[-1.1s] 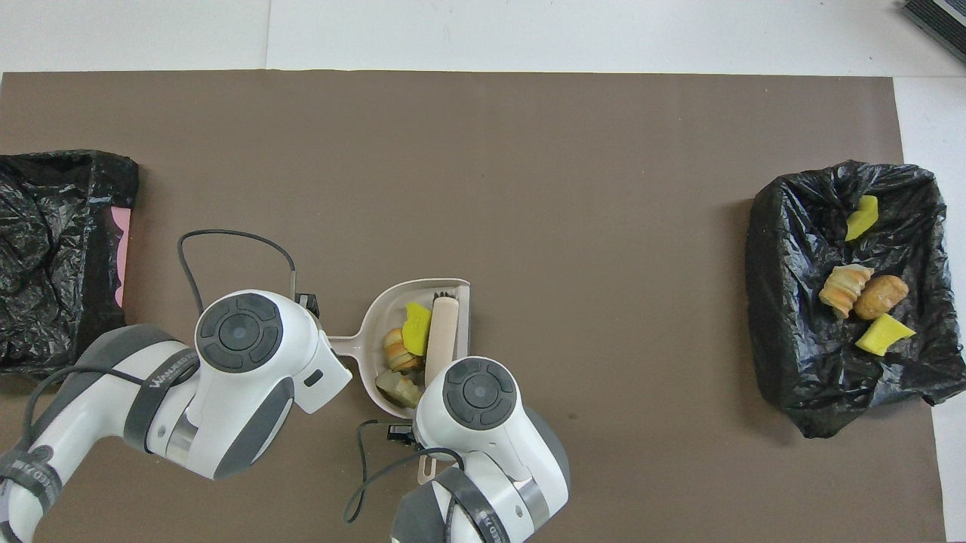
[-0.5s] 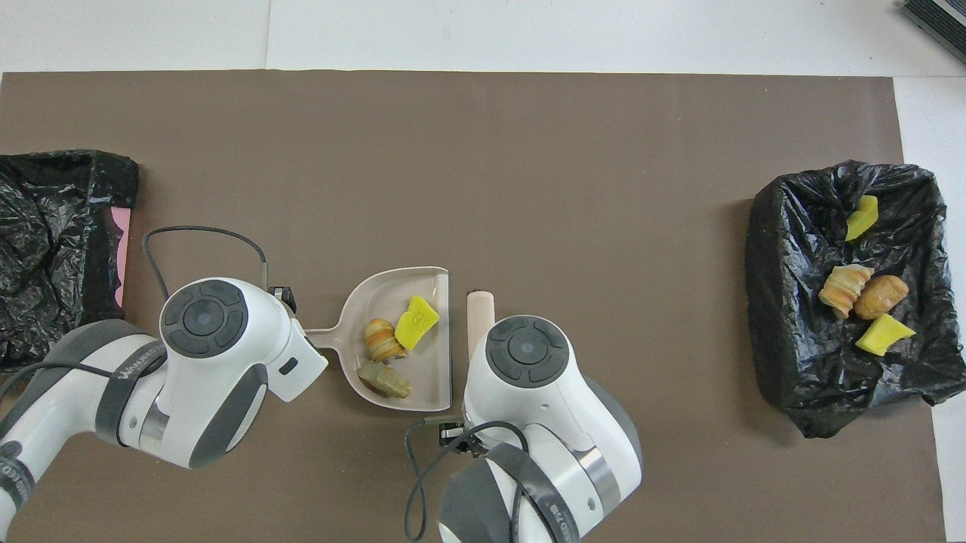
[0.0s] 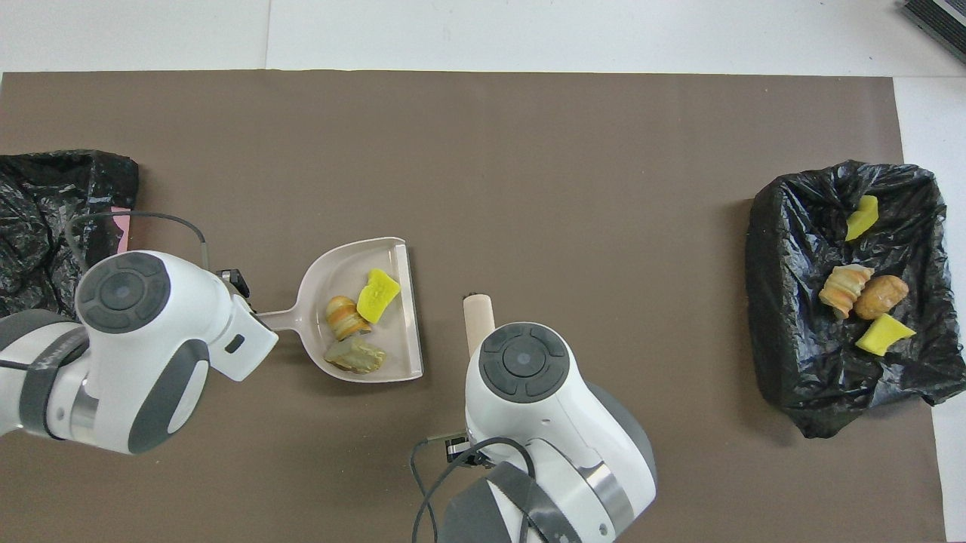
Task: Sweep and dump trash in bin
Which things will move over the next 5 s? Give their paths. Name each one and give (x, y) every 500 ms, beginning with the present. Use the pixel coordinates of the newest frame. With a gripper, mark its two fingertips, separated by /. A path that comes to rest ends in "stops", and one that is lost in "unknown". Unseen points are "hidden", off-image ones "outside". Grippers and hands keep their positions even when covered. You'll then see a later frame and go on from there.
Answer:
beige dustpan: (346, 314) (209, 270) (52, 250) (3, 249) hidden hidden hidden hidden hidden (186, 200) (299, 182)
beige hand brush: (486, 395) (439, 426) (436, 433) stops
yellow sponge scrap: (377, 296) (245, 250) (101, 234) hidden (8, 270) (9, 274) (3, 278) hidden hidden hidden hidden
small striped croissant: (346, 317) (215, 277) (77, 268) hidden hidden (3, 320) (3, 323) (3, 324) (3, 324) hidden hidden
pale bread chunk: (356, 356) (237, 315) (92, 295) (4, 288) (12, 311) (34, 334) (38, 340) (37, 343) (36, 345) hidden hidden
robot's left gripper: (248, 333)/(246, 313) (107, 312)/(101, 290) outside outside outside outside outside outside outside (147, 297)/(123, 290) (287, 274)/(264, 271)
robot's right gripper: (510, 455)/(492, 458) (464, 488)/(447, 490) (452, 484)/(434, 485) (459, 468)/(399, 472) (529, 383)/(463, 384) (661, 298)/(591, 299) (827, 247)/(747, 248) outside/(889, 243) outside/(907, 245) outside/(903, 246) outside/(888, 285)

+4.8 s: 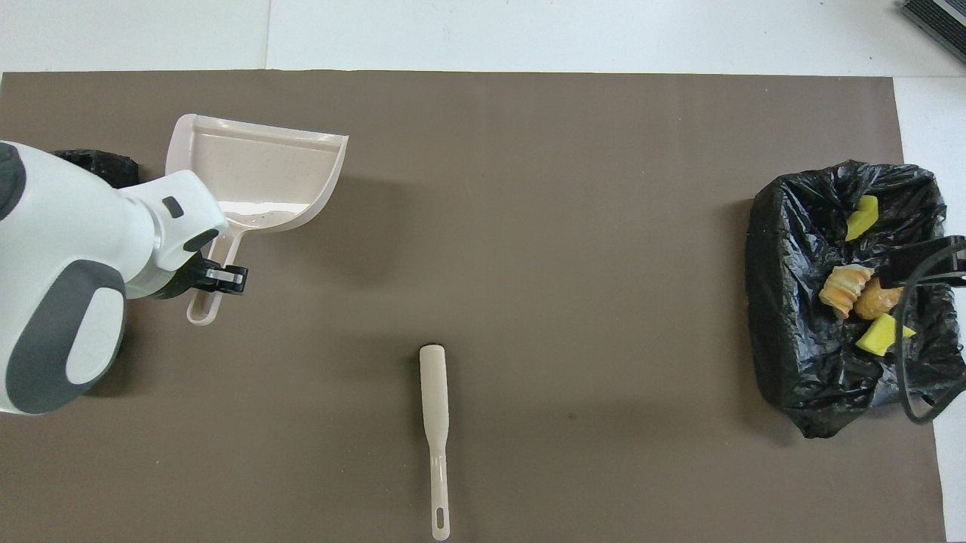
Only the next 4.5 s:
beige dustpan: (251, 186) (367, 177) (399, 189) (426, 202) stops
robot's left gripper: (234, 283)/(210, 279) (373, 261)/(352, 260) (418, 254)/(399, 253) (426, 279)/(407, 278) (440, 279)/(394, 276) (352, 262)/(287, 259) (161, 263)/(84, 255) (53, 295)/outside (55, 288)/outside (66, 279)/outside

